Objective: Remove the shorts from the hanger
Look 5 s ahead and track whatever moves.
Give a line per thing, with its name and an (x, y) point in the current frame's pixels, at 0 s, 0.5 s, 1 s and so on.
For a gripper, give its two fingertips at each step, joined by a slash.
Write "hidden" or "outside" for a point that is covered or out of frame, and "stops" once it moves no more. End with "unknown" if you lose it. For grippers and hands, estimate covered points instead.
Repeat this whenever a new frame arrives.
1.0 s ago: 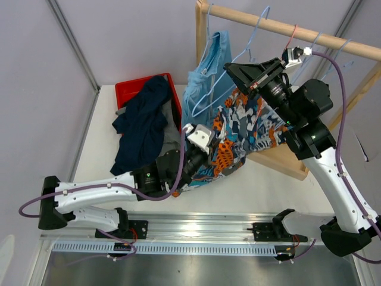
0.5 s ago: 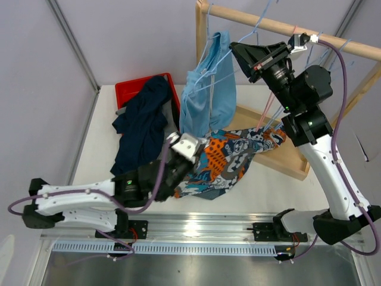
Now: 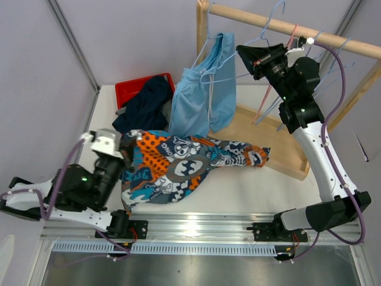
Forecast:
orange and teal patterned shorts: (179, 164) (157, 165) (149, 149) (144, 126) (145, 129) stops
blue wire hanger: (243, 54) (247, 70) (255, 71) (255, 71) (256, 69) (256, 68) (256, 68) (253, 68) stops
blue wire hanger: (204, 62) (205, 62) (207, 62) (207, 62) (207, 62) (207, 62) (205, 62) (207, 54) (206, 53) (207, 54) (207, 56)
robot's left gripper: (135, 136)/(135, 136) (119, 115)/(119, 115) (111, 64)/(111, 64) (118, 58)/(139, 54) (114, 100)/(137, 96) (117, 139)/(139, 135) (117, 138)/(138, 134) (124, 133)/(146, 132) (172, 113)/(190, 123) (198, 118)/(198, 118) (195, 146)/(195, 146)
robot's right gripper: (239, 48)/(239, 48) (239, 69)/(239, 69) (239, 80)/(242, 96) (251, 83)/(253, 88) (206, 49)/(218, 49) (189, 56)/(208, 60) (190, 55)/(194, 56) (198, 54)/(198, 54) (194, 53)/(194, 53) (195, 56)/(195, 56) (197, 60)/(197, 60)

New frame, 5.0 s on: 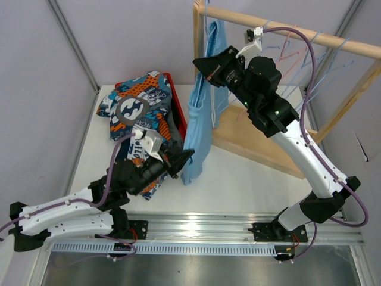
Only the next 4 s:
light blue shorts: (204, 104) (208, 108) (187, 117) (147, 113) (152, 119) stops
blue wire hanger: (207, 57) (211, 67) (216, 77) (222, 59) (225, 56) (228, 65) (232, 65) (234, 66) (235, 67)
robot's left gripper: (195, 150)/(195, 150) (198, 156)/(198, 156) (181, 107)/(181, 107) (104, 59)/(104, 59) (125, 78)/(145, 75) (113, 87)/(135, 81) (98, 102)/(123, 95) (111, 143)/(133, 139) (111, 150)/(133, 147)
robot's right gripper: (197, 59)/(197, 59) (203, 64)/(203, 64) (198, 77)/(198, 77) (216, 47)/(216, 47) (218, 48)/(218, 48) (220, 57)/(221, 75) (238, 64)/(242, 83) (265, 128)/(281, 135) (277, 157)/(295, 160)

